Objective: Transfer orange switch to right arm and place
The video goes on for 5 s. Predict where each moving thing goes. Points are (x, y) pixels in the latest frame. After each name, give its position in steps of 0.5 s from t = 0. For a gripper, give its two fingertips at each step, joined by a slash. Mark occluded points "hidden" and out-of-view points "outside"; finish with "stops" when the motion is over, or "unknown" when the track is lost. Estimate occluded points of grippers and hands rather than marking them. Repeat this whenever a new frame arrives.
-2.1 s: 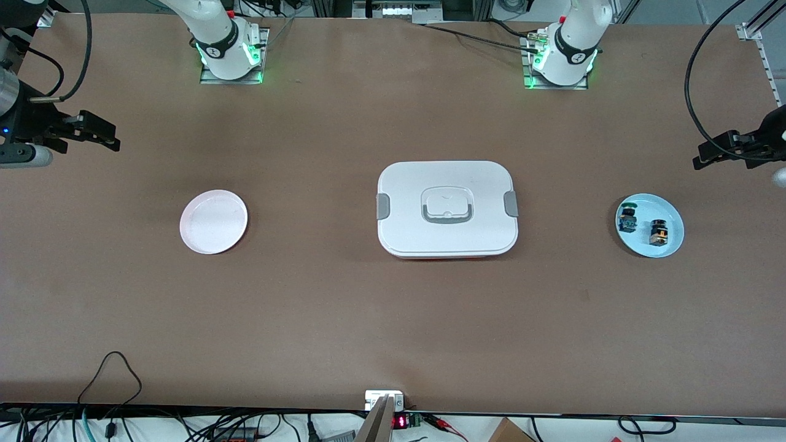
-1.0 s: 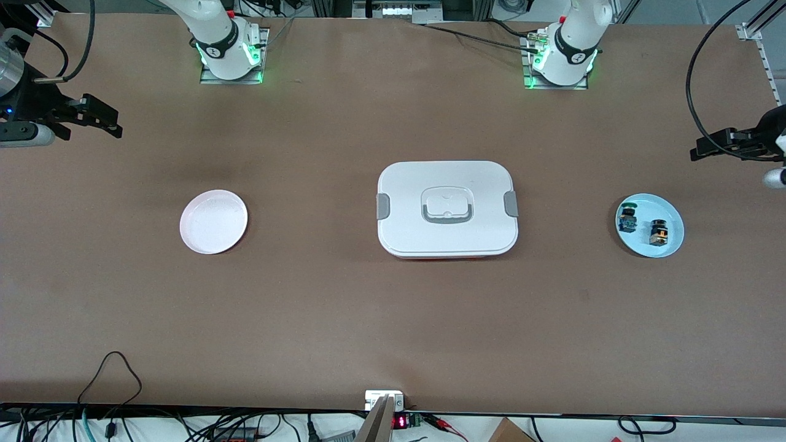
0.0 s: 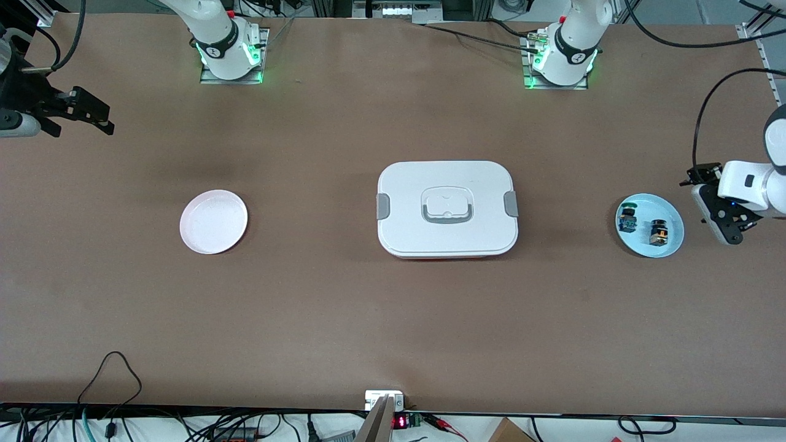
robot's left gripper: (683, 185)/(703, 219) (680, 214)/(684, 250) (670, 222)/(668, 253) (665, 225)/(663, 254) (663, 225)/(662, 254) (664, 225)/(663, 254) (665, 219)/(664, 249) (660, 217)/(659, 247) stops

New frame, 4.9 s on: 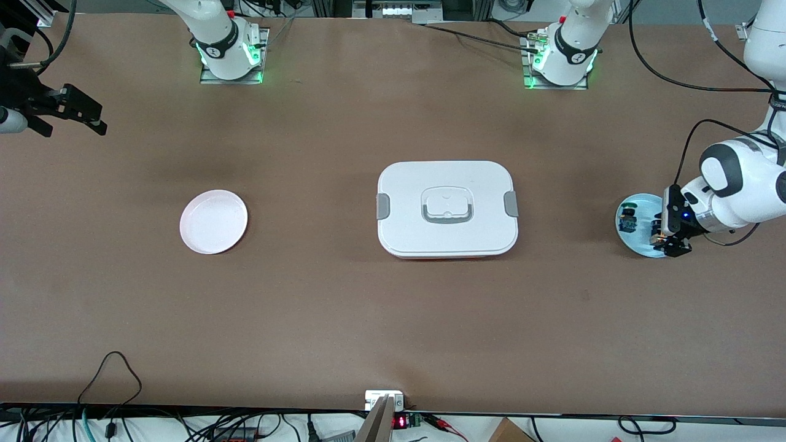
orange and black switch: (658, 232) (659, 233) (663, 237) (669, 238) (675, 233) (628, 207) (560, 172) (498, 146) (451, 136) (404, 127) (371, 112)
robot's left gripper: (657, 219)/(656, 248) (657, 225)/(656, 247) (660, 228)/(659, 250) (666, 230)/(663, 253) (674, 223)/(671, 248) (631, 194)/(627, 223) (567, 160)/(560, 193) (489, 124)/(478, 160) (430, 120)/(424, 158) (393, 111)/(390, 149) (373, 93)/(369, 132)
robot's right gripper: (51, 131)/(102, 130) (51, 131)/(102, 130) (51, 131)/(102, 130) (51, 131)/(101, 130) (52, 129)/(102, 132) (48, 122)/(99, 123) (44, 119)/(96, 119) (78, 113)/(123, 109) (148, 106)/(179, 91) (216, 115)/(233, 94) (298, 125)/(306, 101)

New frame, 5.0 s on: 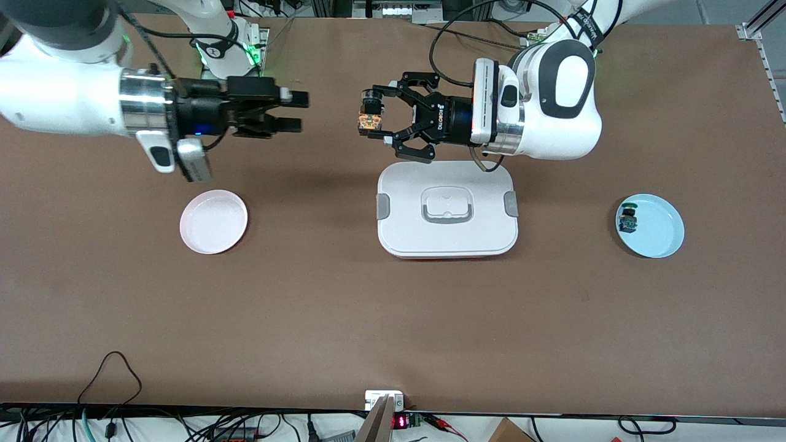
orange and black switch: (371, 112) (376, 117) (378, 118) (379, 119) (381, 120) (381, 120) (381, 119) (380, 119) (375, 114) (337, 120) (292, 128)
robot's left gripper: (373, 93)/(369, 132) (376, 96)/(373, 135) (377, 97)/(375, 137) (382, 101)/(380, 141) (382, 101)/(380, 140) (382, 101)/(380, 140) (381, 100)/(379, 139) (381, 99)/(379, 139) (393, 99)/(392, 152) (455, 127)/(459, 183) (511, 131)/(515, 185)
robot's right gripper: (298, 125)/(306, 101) (334, 127)/(342, 106) (348, 145)/(354, 133) (377, 139)/(382, 127) (384, 130)/(391, 118) (384, 122)/(391, 110) (382, 125)/(386, 114) (386, 122)/(388, 117) (383, 117)/(385, 112) (362, 115)/(363, 109) (296, 128)/(297, 123)

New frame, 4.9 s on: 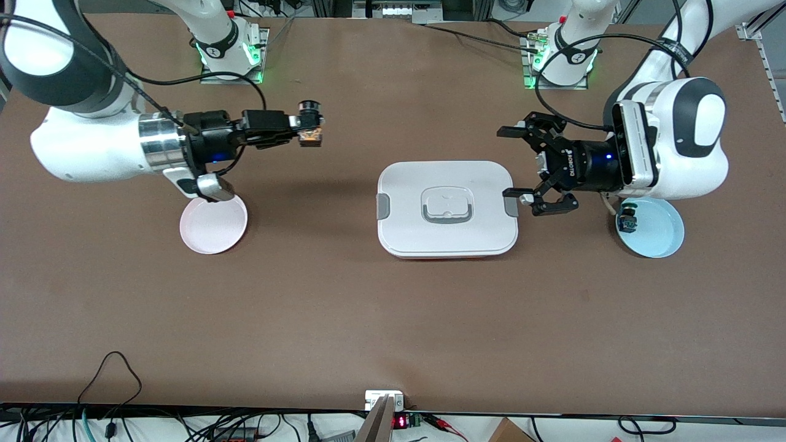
orange and black switch: (309, 124) (252, 139) (194, 154) (177, 170) (184, 185) (191, 200) (202, 206) (208, 211) (212, 216) stops
robot's left gripper: (500, 133)/(506, 189) (547, 130)/(547, 182) (581, 150)/(583, 199) (612, 138)/(617, 186) (667, 115)/(689, 164) (704, 135)/(746, 179) (694, 143)/(750, 172) (685, 149)/(742, 165) (677, 145)/(732, 154) (657, 159)/(708, 169) (660, 157)/(711, 166)
robot's right gripper: (316, 126)/(317, 121) (244, 131)/(247, 126) (191, 153)/(198, 145) (153, 181)/(161, 170) (163, 201)/(169, 188) (181, 210)/(185, 197) (197, 213)/(201, 202) (203, 223)/(205, 211) (208, 223)/(210, 212) (199, 232)/(206, 204) (169, 235)/(182, 202)

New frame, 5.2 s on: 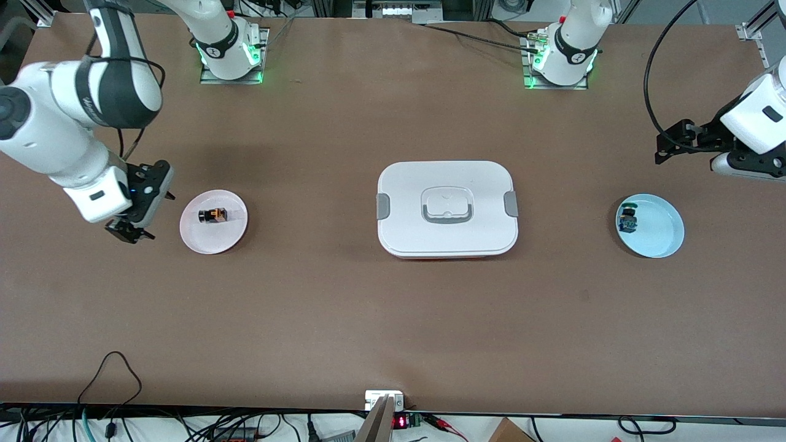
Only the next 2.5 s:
robot's left gripper: (658, 159)/(708, 166) (661, 159)/(712, 164) (667, 158)/(718, 162) (680, 160)/(732, 162) stops
robot's right gripper: (150, 235)/(168, 199) (134, 219)/(169, 188) (140, 184)/(179, 172) (89, 169)/(134, 162) (75, 153)/(123, 153) (76, 149)/(121, 150)

